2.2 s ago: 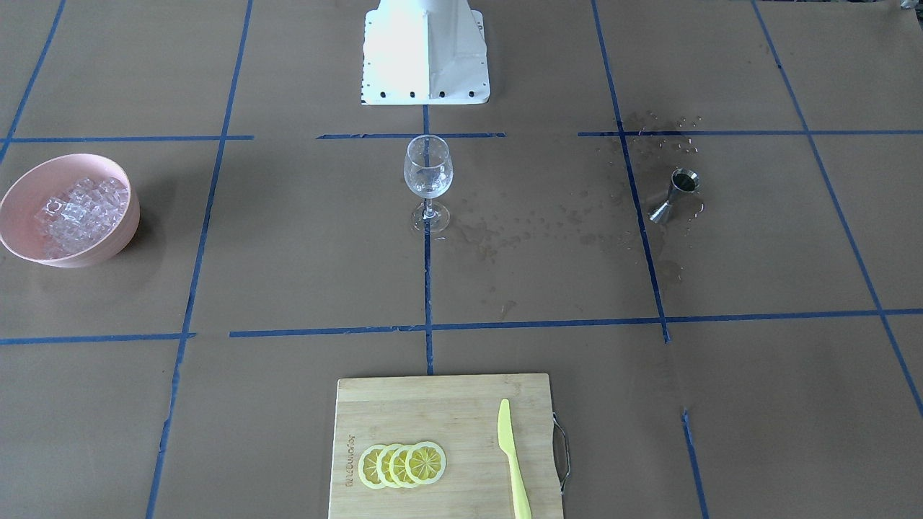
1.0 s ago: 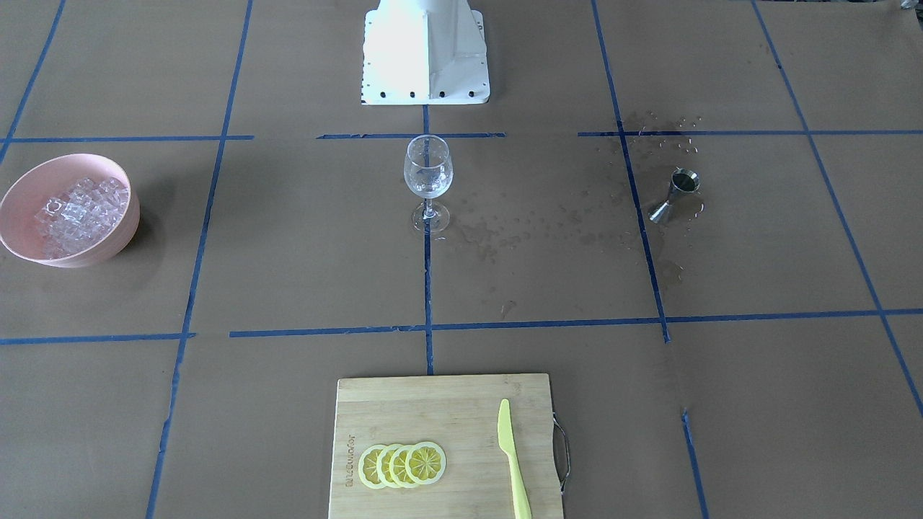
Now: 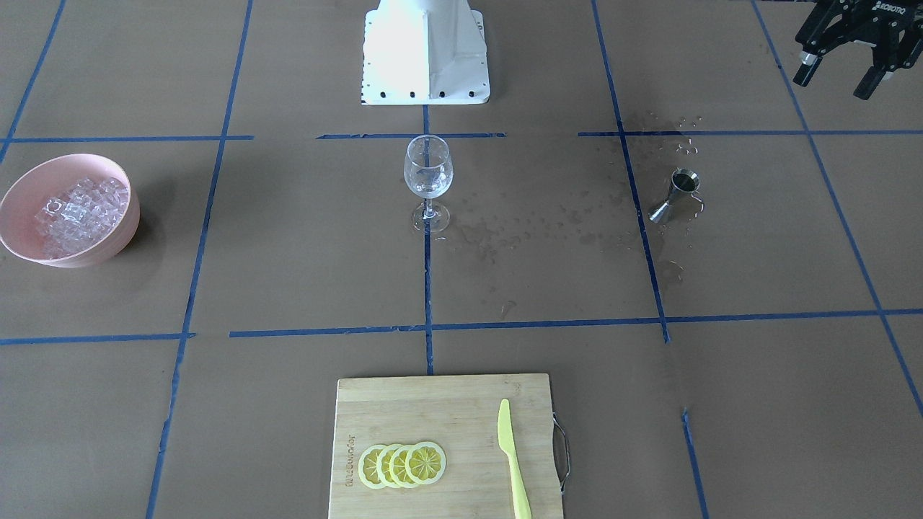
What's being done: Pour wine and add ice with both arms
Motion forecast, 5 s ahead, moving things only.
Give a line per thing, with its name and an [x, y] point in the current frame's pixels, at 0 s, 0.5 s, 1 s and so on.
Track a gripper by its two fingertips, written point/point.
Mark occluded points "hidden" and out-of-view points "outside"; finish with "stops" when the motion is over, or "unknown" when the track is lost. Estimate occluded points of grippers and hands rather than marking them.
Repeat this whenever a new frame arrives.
robot's left gripper: [858, 97]/[802, 85] [805, 115]/[753, 109] [755, 119]/[709, 116] [713, 118]/[669, 119] [699, 144]/[654, 147] [693, 165]/[648, 168] [677, 179]/[633, 182] [695, 191]/[650, 196] [694, 202]/[654, 208] [691, 208]/[656, 213] [686, 212]/[662, 216]

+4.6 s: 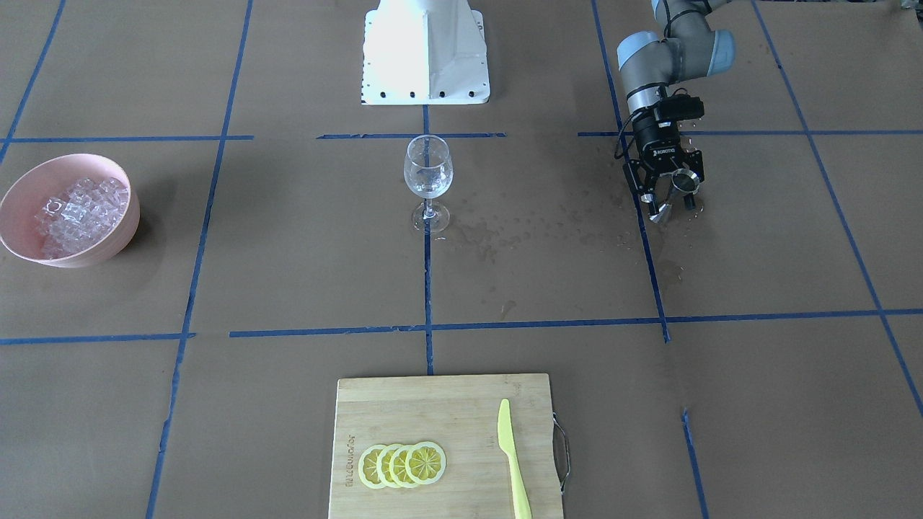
steel jigger: [675, 195] [675, 191] [676, 188] [657, 182] [618, 175] [580, 168] [546, 159] [518, 149] [490, 139] [475, 134] [475, 136]
robot's left gripper: [691, 208]/[656, 214] [685, 212]/[663, 216] [679, 211]/[669, 212] [678, 203]/[668, 204] [655, 203]/[643, 204] [596, 197]/[582, 198] [547, 188]/[533, 188] [516, 173]/[502, 172] [489, 160]/[476, 159] [480, 161]/[467, 161] [479, 162]/[467, 161]
robot's right gripper: outside outside outside outside outside outside outside outside outside [15, 200]/outside [24, 199]/outside

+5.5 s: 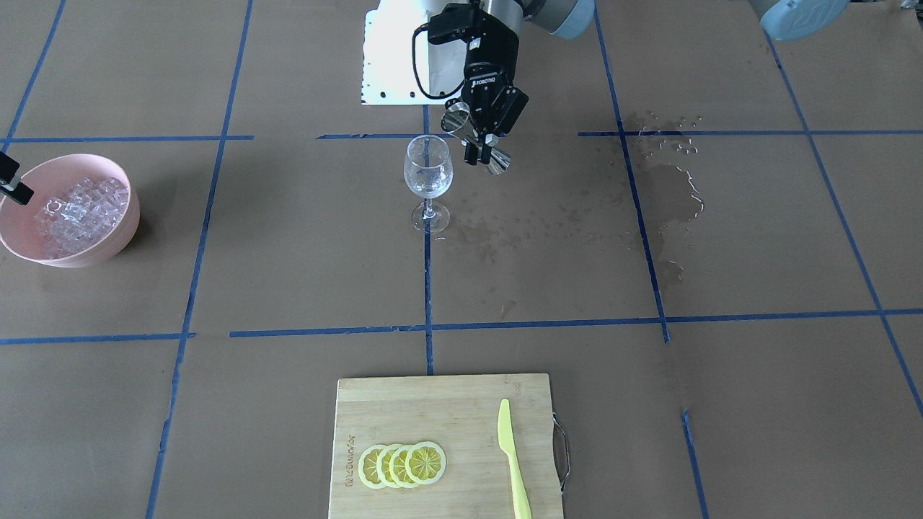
steel jigger: [475, 138] [478, 144] [480, 146] [480, 146] [481, 144] [484, 142] [487, 141] [485, 138] [485, 131] [486, 123] [517, 132]
robot's left gripper: [484, 163]/[473, 164] [489, 166]/[480, 168] [491, 169]/[483, 172] [488, 168]/[482, 171] [488, 165]/[483, 169] [492, 162]/[489, 167] [495, 160]/[493, 166] [490, 157]/[488, 162] [483, 149]/[476, 153] [493, 146]/[481, 149] [503, 157]/[490, 158]

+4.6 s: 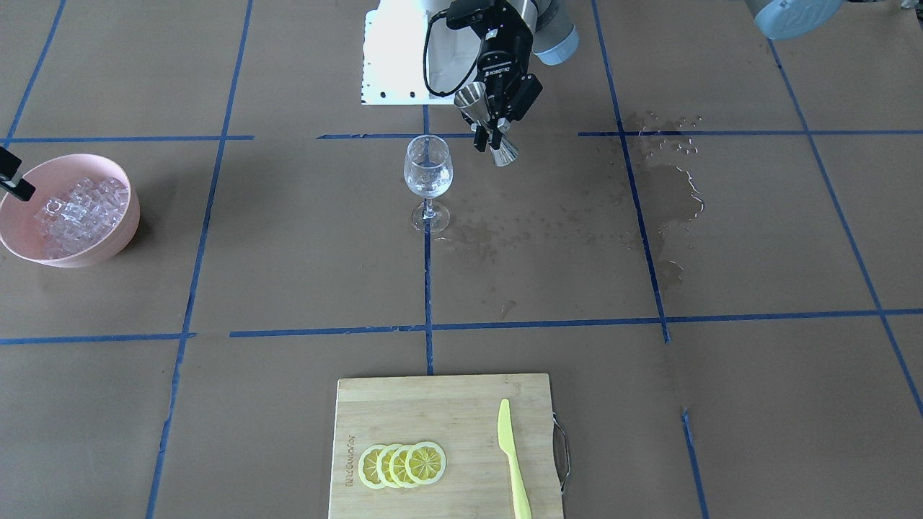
steel jigger: [486, 123] [521, 133] [557, 143] [594, 148] [634, 147] [653, 148] [658, 150] [663, 152] [665, 155] stops
robot's left gripper: [493, 147]/[482, 149] [505, 159]/[493, 160] [549, 174]/[536, 174] [611, 172]/[597, 171] [643, 173]/[629, 171] [656, 174]/[642, 172] [664, 177]/[650, 175] [665, 178]/[651, 177] stops
robot's right gripper: [29, 195]/outside [29, 195]/outside [31, 195]/outside [62, 198]/[5, 197] [89, 204]/[35, 202] [95, 210]/[43, 207] [104, 209]/[55, 205] [101, 211]/[60, 208] [95, 213]/[68, 211] [89, 214]/[71, 213] [80, 213]/[66, 212]

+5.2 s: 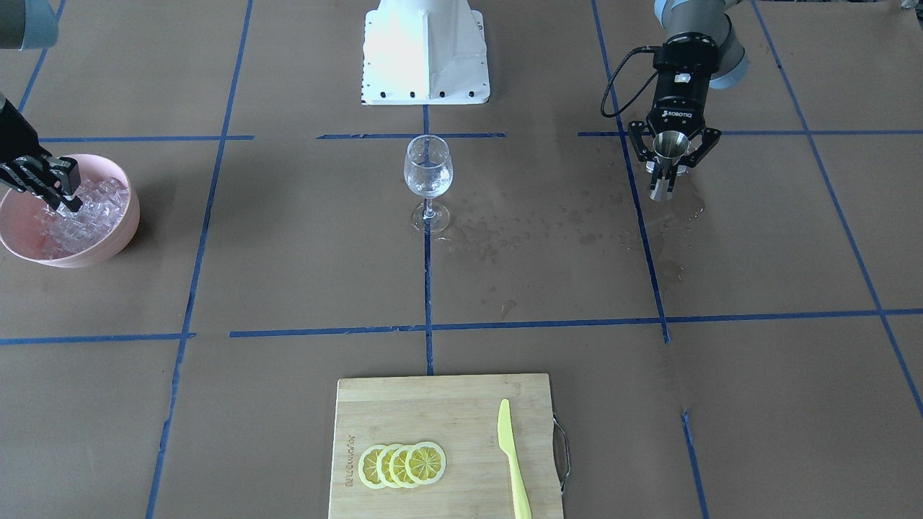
steel jigger: [666, 163] [684, 176] [696, 180] [693, 176] [690, 172] [681, 174] [674, 178] [670, 181] stops
clear ice cube: [65, 208] [57, 202] [53, 196] [57, 189] [60, 181] [56, 169] [57, 163] [63, 163] [80, 159] [104, 153] [153, 146]
robot's left gripper: [668, 189]/[654, 187] [684, 206]/[671, 205] [698, 208]/[687, 207] [704, 206]/[693, 205] [690, 196]/[679, 195] [681, 197]/[670, 196] [672, 199]/[661, 198] [674, 200]/[656, 198] [679, 199]/[650, 195] [678, 193]/[633, 186] [685, 184]/[639, 174]
robot's right gripper: [77, 208]/[63, 208] [63, 197]/[49, 197] [61, 195]/[46, 195] [63, 192]/[48, 192] [68, 180]/[53, 180] [61, 162]/[47, 164] [66, 158]/[52, 161] [70, 157]/[56, 160] [89, 153]/[75, 158] [115, 146]/[102, 152] [136, 142]/[123, 149]

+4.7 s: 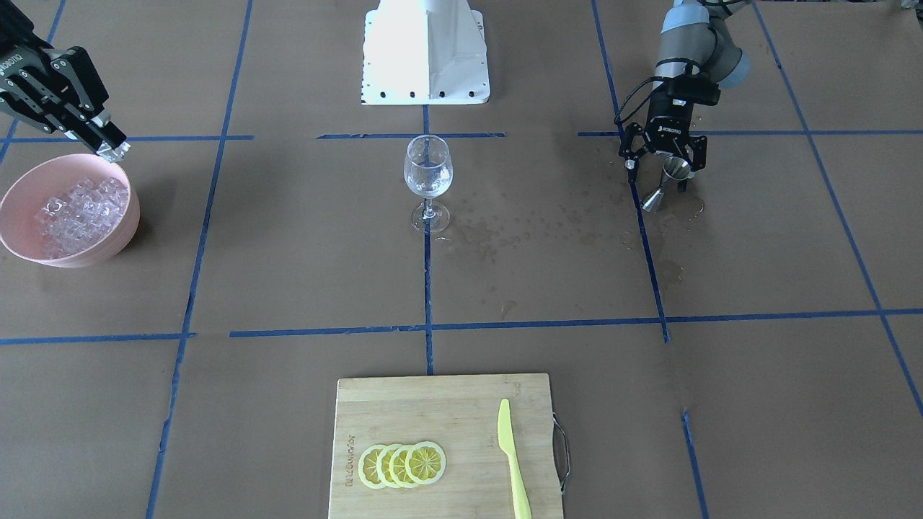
clear ice cube: [114, 150] [177, 144] [241, 137] [314, 132] [387, 130] [403, 134] [419, 138] [426, 157] [428, 177] stops
robot's left gripper: [679, 191]/[633, 183] [686, 176]/[641, 165] [687, 149]/[644, 133] [674, 101]/[630, 85] [672, 78]/[628, 62] [677, 71]/[629, 54] [717, 87]/[663, 70] [781, 99]/[717, 84] [869, 124]/[791, 112] outside/[902, 162] outside
robot's right gripper: [121, 145]/[108, 151] [147, 139]/[134, 146] [229, 127]/[217, 135] [338, 125]/[325, 132] [401, 125]/[388, 132] [424, 131]/[411, 137] [432, 135]/[419, 141] [443, 133]/[427, 139] [455, 119]/[405, 140] [413, 116]/[359, 134] [271, 170]/[207, 181]

